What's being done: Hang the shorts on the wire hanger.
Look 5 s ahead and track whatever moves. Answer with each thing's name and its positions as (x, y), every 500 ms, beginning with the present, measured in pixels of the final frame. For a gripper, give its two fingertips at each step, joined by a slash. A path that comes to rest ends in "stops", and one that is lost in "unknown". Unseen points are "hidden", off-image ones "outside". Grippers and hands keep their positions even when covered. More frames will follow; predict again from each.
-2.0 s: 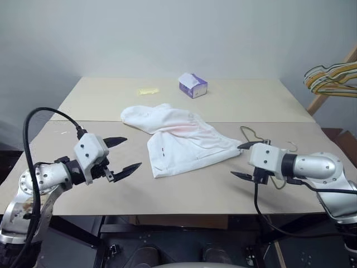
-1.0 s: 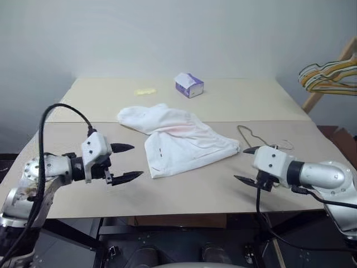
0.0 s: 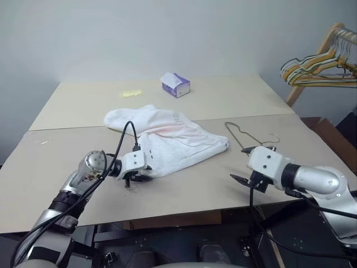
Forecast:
white shorts: (165, 140) (158, 145) (148, 151) (149, 152) (148, 153) (154, 170) (159, 28) (161, 95) (160, 149) (158, 162) (156, 167)
green wire hanger: (253, 149) (252, 148) (252, 147) (258, 150) (257, 149) (259, 151) (264, 150) (252, 145) stops
left gripper: (152, 169)/(153, 179) (134, 173)/(134, 177) (111, 175)/(112, 179) (109, 174)/(110, 177) (108, 174)/(109, 178) (104, 185)/(105, 189) outside (89, 84)/(90, 86) (97, 188)/(97, 190) (100, 209)/(97, 218) (110, 184)/(105, 208)
right gripper: (241, 151)/(230, 174) (232, 149)/(225, 172) (220, 150)/(219, 172) (206, 157)/(208, 175) (206, 167)/(208, 171) (218, 179)/(219, 183) (237, 0)/(239, 2) (224, 101)/(224, 104) (214, 165)/(215, 169) (221, 177)/(226, 185) (235, 165)/(238, 183)

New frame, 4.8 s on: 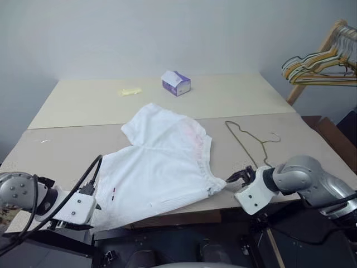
white shorts: (157, 167) (155, 167) (154, 168) (153, 169) (154, 168) (153, 169) (153, 169) (152, 170) (151, 170) stops
green wire hanger: (254, 147) (252, 147) (250, 146) (249, 145) (250, 146) (245, 146) (210, 102) (187, 99) (176, 99) (169, 99) (157, 90)
left gripper: (102, 209)/(94, 227) (122, 147)/(122, 178) (139, 144)/(142, 172) (152, 142)/(159, 167) (152, 146)/(158, 171) (153, 141)/(162, 165) (164, 112)/(180, 114) (171, 100)/(177, 102) (173, 95)/(174, 96) (165, 93)/(167, 95) (149, 85)/(151, 87)
right gripper: (225, 181)/(237, 197) (249, 142)/(240, 163) (250, 141)/(240, 158) (248, 142)/(237, 156) (241, 154)/(239, 156) (243, 152)/(242, 155) (212, 124)/(210, 126) (194, 127)/(193, 129) (187, 128)/(186, 130) (197, 118)/(185, 132) (204, 121)/(190, 139)

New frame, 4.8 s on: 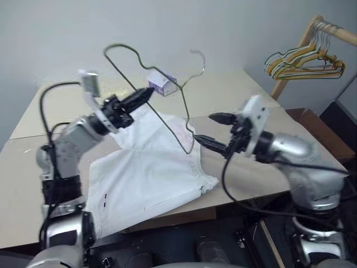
white shorts: (149, 172) (149, 172) (149, 172) (150, 172) (150, 171) (151, 170) (152, 169) (152, 169) (152, 169) (153, 169) (155, 166)
green wire hanger: (160, 93) (153, 86) (147, 80) (160, 74) (195, 65) (226, 100) (240, 148) (241, 165) (233, 160) (226, 156) (217, 149)
left gripper: (153, 87)/(155, 89) (143, 82)/(145, 84) (134, 77)/(135, 79) (134, 84)/(137, 89) (141, 104)/(147, 117) (144, 122)/(151, 145) (150, 135)/(154, 160) (153, 142)/(157, 167) (153, 144)/(157, 169) stops
right gripper: (209, 116)/(193, 136) (197, 128)/(186, 144) (184, 139)/(179, 152) (184, 142)/(182, 148) (200, 131)/(198, 135) (225, 149)/(224, 151) (245, 186)/(244, 188) (247, 199)/(246, 201) (244, 193)/(243, 195) (243, 188)/(241, 190) (236, 178)/(235, 180)

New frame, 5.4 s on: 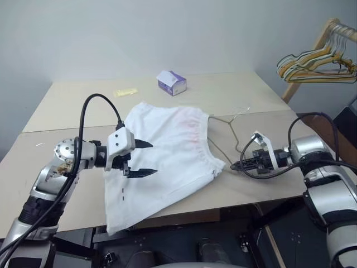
white shorts: (159, 160) (158, 160) (154, 168) (149, 171) (145, 173) (145, 172) (144, 170) (142, 169) (142, 168) (146, 168) (160, 163)
green wire hanger: (216, 133) (208, 116) (189, 124) (175, 132) (171, 132) (169, 127) (166, 117) (163, 112) (164, 109) (162, 112) (160, 114)
left gripper: (153, 146)/(157, 171) (152, 141)/(156, 165) (141, 103)/(147, 129) (146, 110)/(145, 134) (145, 122)/(146, 138) (139, 120)/(145, 129) (135, 111)/(141, 120) (132, 107)/(139, 115) (132, 105)/(138, 113) (129, 107)/(135, 115) (127, 108)/(134, 116)
right gripper: (231, 165)/(230, 167) (221, 152)/(221, 155) (216, 149)/(215, 151) (209, 149)/(208, 151) (207, 150)/(205, 152) (210, 137)/(207, 145) (220, 125)/(212, 139) (216, 140)/(207, 148) (199, 149)/(195, 153) (202, 146)/(201, 148) (212, 132)/(211, 134)

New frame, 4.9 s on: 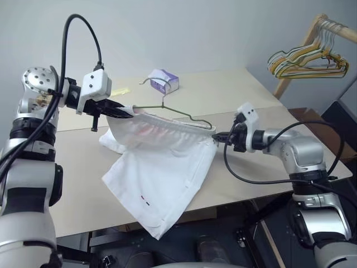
white shorts: (159, 164) (165, 158) (171, 154) (171, 155) (171, 155) (171, 155) (175, 148) (184, 139) (236, 131) (273, 128) (288, 131)
green wire hanger: (160, 114) (161, 112) (162, 111) (163, 111) (164, 112) (165, 113) (181, 101) (205, 86) (283, 88) (331, 88) hidden
left gripper: (127, 108)/(133, 117) (128, 107)/(135, 115) (129, 106)/(136, 114) (130, 106)/(137, 114) (131, 106)/(138, 114) (132, 106)/(138, 114) (132, 85)/(141, 105) (133, 70)/(146, 98) (142, 77)/(157, 102) (150, 81)/(165, 105) (154, 84)/(168, 109)
right gripper: (213, 135)/(212, 137) (207, 121)/(206, 123) (201, 109)/(200, 112) (201, 111)/(197, 117) (200, 113)/(194, 121) (199, 116)/(191, 125) (208, 115)/(204, 120) (225, 113)/(223, 115) (287, 112)/(286, 114) (326, 109)/(325, 111) outside

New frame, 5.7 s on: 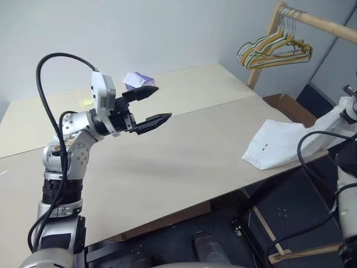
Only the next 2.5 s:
white shorts: (310, 136) (309, 137) (308, 139) (308, 141) (312, 145) (332, 167)
left gripper: (159, 88)/(172, 114) (160, 88)/(172, 114) (160, 87)/(173, 114) (154, 90)/(167, 117) (129, 102)/(146, 121) (119, 120)/(137, 136)
right gripper: outside outside outside outside (290, 59)/(259, 78) (230, 113)/(217, 135)

